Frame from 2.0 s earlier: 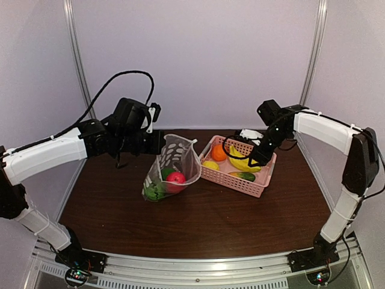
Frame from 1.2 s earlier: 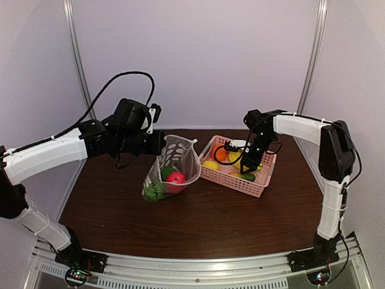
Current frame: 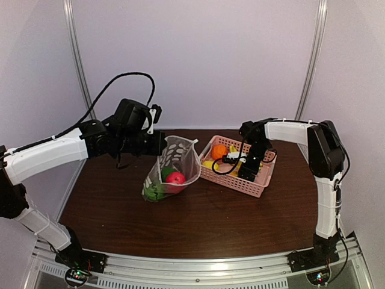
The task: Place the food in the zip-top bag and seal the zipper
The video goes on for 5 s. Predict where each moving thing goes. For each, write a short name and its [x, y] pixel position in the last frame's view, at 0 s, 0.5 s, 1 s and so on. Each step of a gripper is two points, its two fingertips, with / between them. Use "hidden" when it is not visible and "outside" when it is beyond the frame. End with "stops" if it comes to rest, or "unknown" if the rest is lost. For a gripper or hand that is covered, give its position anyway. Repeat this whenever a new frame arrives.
clear polka-dot zip-top bag: [173, 169] [173, 169] [173, 169] [173, 170] [173, 170] [173, 170] [173, 169] [173, 170] [172, 171] [170, 163] [162, 171]
orange and green mango: [241, 175] [239, 166] [237, 142] [204, 142] [190, 144] [190, 148] [180, 155] [171, 172] [169, 172] [160, 171] [154, 173]
small green watermelon: [155, 191] [155, 191] [155, 191] [155, 191] [155, 192] [155, 192] [158, 196] [157, 196] [156, 196] [164, 192] [145, 194]
red apple: [175, 182] [175, 182] [175, 182] [175, 182] [175, 182] [174, 182] [176, 183] [176, 184] [176, 185] [177, 175] [163, 184]
dark green pepper: [168, 174] [168, 174] [168, 174] [169, 174] [170, 173] [170, 172] [171, 173] [171, 173] [170, 172] [169, 165] [161, 170]
robot's left gripper: [166, 144]/[166, 144] [166, 145]/[166, 145] [168, 145]/[168, 145] [171, 146]/[171, 146] [170, 145]/[170, 145] [170, 145]/[170, 145] [168, 143]/[168, 143] [165, 143]/[165, 143] [164, 145]/[165, 145] [144, 135]/[144, 135] [162, 148]/[162, 148]
robot's right gripper: [242, 184]/[244, 176] [244, 173]/[247, 164] [242, 153]/[245, 143] [208, 154]/[210, 142] [184, 155]/[189, 150] [186, 156]/[196, 155] [177, 159]/[188, 161] [176, 153]/[187, 156] [197, 158]/[205, 153] [185, 141]/[185, 141] [183, 161]/[188, 158]

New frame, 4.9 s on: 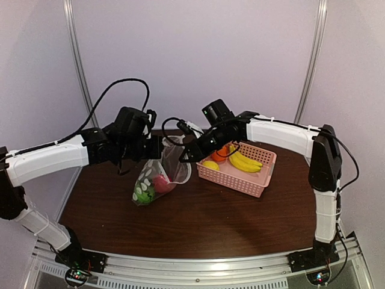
pink plastic basket: [237, 166] [237, 166] [237, 166] [237, 166] [254, 182] [261, 182] stops
yellow banana bunch: [244, 161] [244, 161] [244, 161] [247, 163] [260, 184] [270, 185] [271, 185] [271, 185] [271, 185] [273, 182] [274, 178]
yellow pear: [211, 167] [211, 167] [211, 167] [224, 164] [245, 189] [252, 190] stops
orange: [219, 152] [219, 152] [219, 152] [227, 149] [231, 171] [252, 169] [245, 167] [247, 174] [250, 172] [246, 170] [243, 168]
red apple: [163, 184] [166, 185] [167, 187] stops
dark green pepper: [161, 170] [164, 170] [169, 172] [170, 173] stops
robot's right gripper: [180, 160]/[185, 158] [241, 144]/[249, 135] [255, 150]/[262, 143] [259, 152]/[259, 152] [281, 172]/[281, 172] [287, 158]/[295, 154] [268, 158]/[275, 153] [262, 167]/[270, 162] [259, 170]/[267, 166] [263, 173]/[266, 171] [266, 164]/[269, 162]

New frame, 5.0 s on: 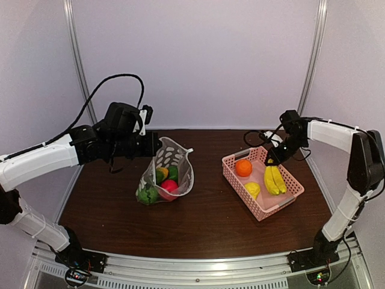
clear polka-dot zip-top bag: [166, 172] [167, 172] [171, 172] [168, 172] [160, 174] [158, 174] [157, 175] [157, 176] [157, 174] [158, 173] [168, 165]
orange and green mango: [159, 175] [159, 175] [164, 176] [159, 178] [152, 181] [149, 182] [147, 183] [146, 184] [146, 183] [146, 182] hidden
yellow banana bunch: [274, 179] [254, 142] [205, 142] [193, 145] [184, 160] [175, 158] [167, 169] [163, 183] [163, 184] [162, 185] [170, 178]
small green watermelon: [147, 194] [148, 194] [154, 196] [152, 199] [147, 201] [145, 202] [143, 204] [142, 205] [142, 205] [143, 204] [155, 194]
red apple: [169, 190] [169, 190] [175, 190] [172, 188] [165, 189] [163, 189] [159, 188] [157, 188] [157, 187] [158, 185] hidden
dark green pepper: [172, 173] [172, 173] [176, 173] [169, 172] [161, 173] [159, 172] [156, 173] hidden hidden hidden [167, 161]
robot's left gripper: [161, 144]/[161, 144] [163, 145]/[163, 145] [165, 142]/[165, 142] [155, 139]/[155, 139] [151, 151]/[151, 151] [149, 151]/[149, 151] [145, 149]/[145, 149] [144, 149]/[144, 149] [142, 151]/[142, 151] [144, 147]/[144, 147] [151, 142]/[152, 142]
robot's right gripper: [266, 164]/[269, 162] [248, 119]/[250, 118] [198, 113]/[200, 111] [190, 113]/[194, 110] [179, 134]/[183, 131] [178, 124]/[182, 122] [167, 142]/[171, 139] [162, 133]/[186, 121] [185, 160]/[196, 151] [181, 158]/[181, 158] [182, 148]/[186, 146]

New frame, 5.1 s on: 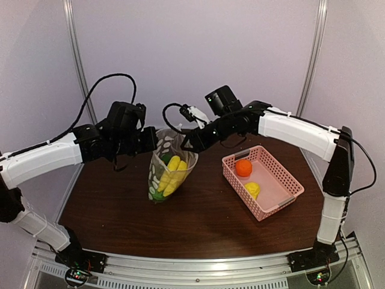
clear polka-dot zip-top bag: [171, 163] [175, 167] [176, 168] [176, 168] [176, 168] [176, 169] [176, 169] [177, 169] [177, 170] stops
yellow banana bunch: [172, 176] [175, 181] stops
yellow pear: [252, 190] [252, 190] [252, 190] [252, 190] [252, 190] [252, 189] [252, 174] [231, 144] [194, 150] [182, 153] [176, 155]
dark green pepper: [167, 161] [172, 166] [173, 166] [173, 166] [173, 166] [173, 166] [173, 166] [174, 166] [174, 166] [173, 166] [168, 169]
robot's left gripper: [157, 140]/[157, 140] [161, 140]/[161, 140] [164, 142]/[164, 142] [164, 143]/[164, 143] [165, 143]/[165, 143] [164, 144]/[164, 144] [165, 145]/[165, 145] [166, 146]/[166, 146] [167, 147]/[167, 147] [165, 143]/[165, 143] [165, 143]/[165, 143]
robot's right gripper: [182, 147]/[191, 142] [237, 115]/[252, 109] [256, 162]/[266, 155] [253, 182]/[261, 175] [250, 189]/[258, 183] [249, 192]/[255, 188] [256, 172]/[262, 166] [233, 140]/[238, 132] [196, 150]/[200, 138] [181, 152]/[185, 136] [180, 162]/[183, 147]

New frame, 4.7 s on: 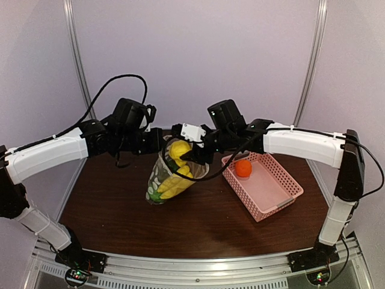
yellow pear: [179, 152] [173, 158] [172, 161] [173, 162] [173, 163] stops
orange: [243, 168] [243, 168] [243, 168] [243, 168] [243, 168] [243, 168] [242, 169] [242, 168] [244, 159] [221, 153] [199, 151]
dark green pepper: [172, 166] [164, 172] [162, 173] stops
robot's right gripper: [182, 158]/[185, 142] [176, 164]/[180, 145] [179, 159]/[187, 134] [223, 144]/[233, 127] [244, 162]/[252, 156] [243, 171]/[253, 165] [241, 171]/[251, 166] [241, 171]/[250, 167] [245, 163]/[253, 158] [230, 154]/[236, 147] [202, 158]/[205, 147]

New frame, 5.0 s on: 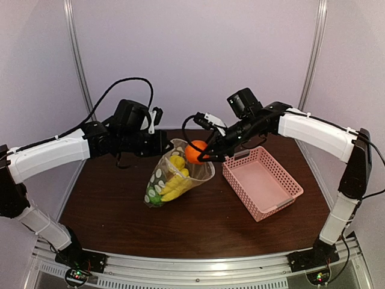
clear polka-dot zip-top bag: [177, 172] [181, 176] [183, 178] [181, 177] [182, 176] [183, 175] [182, 175] [173, 172] [181, 173] [185, 186] [191, 189]
orange and green mango: hidden hidden hidden hidden hidden hidden hidden hidden [179, 180] [171, 203] [183, 210]
yellow banana bunch: [176, 186] [181, 191] [182, 191] [181, 191] [181, 191] [182, 190] [182, 191] [176, 186] [193, 181] [190, 191] [189, 186]
yellow pear: [176, 164] [185, 170] [187, 171] [185, 168] [184, 167] [185, 167] [185, 166] [183, 164] [186, 159] [169, 178] [170, 193]
orange: [197, 152] [191, 159] [187, 167] [181, 169] [177, 171] [178, 171] [178, 171] [167, 168] [177, 188] [195, 208] [214, 195]
small green watermelon: [156, 196] [161, 199] [162, 200] [162, 200] [162, 200] [162, 200] [162, 200] [162, 200] hidden [146, 194] [154, 201]
red apple: hidden hidden hidden hidden hidden hidden hidden [182, 191] hidden [174, 203] hidden
dark green pepper: [163, 175] [167, 179] [168, 180] [168, 180] [168, 180] [168, 180] [168, 180] hidden hidden [179, 229] [199, 211]
robot's left gripper: [173, 147]/[173, 147] [176, 147]/[176, 147] [176, 147]/[177, 147] [174, 147]/[174, 147] [175, 147]/[175, 147] [176, 148]/[176, 148] [173, 148]/[180, 148] [139, 121]/[153, 125] [134, 123]/[148, 128] [162, 147]/[168, 158] [175, 153]/[176, 161]
robot's right gripper: [199, 160]/[203, 149] [193, 167]/[197, 153] [189, 177]/[193, 162] [183, 178]/[188, 160] [194, 160]/[201, 139] [211, 160]/[218, 146] [202, 157]/[203, 154] [191, 149]/[191, 149] [188, 136]/[188, 136] [181, 152]/[181, 152] [182, 161]/[182, 161]

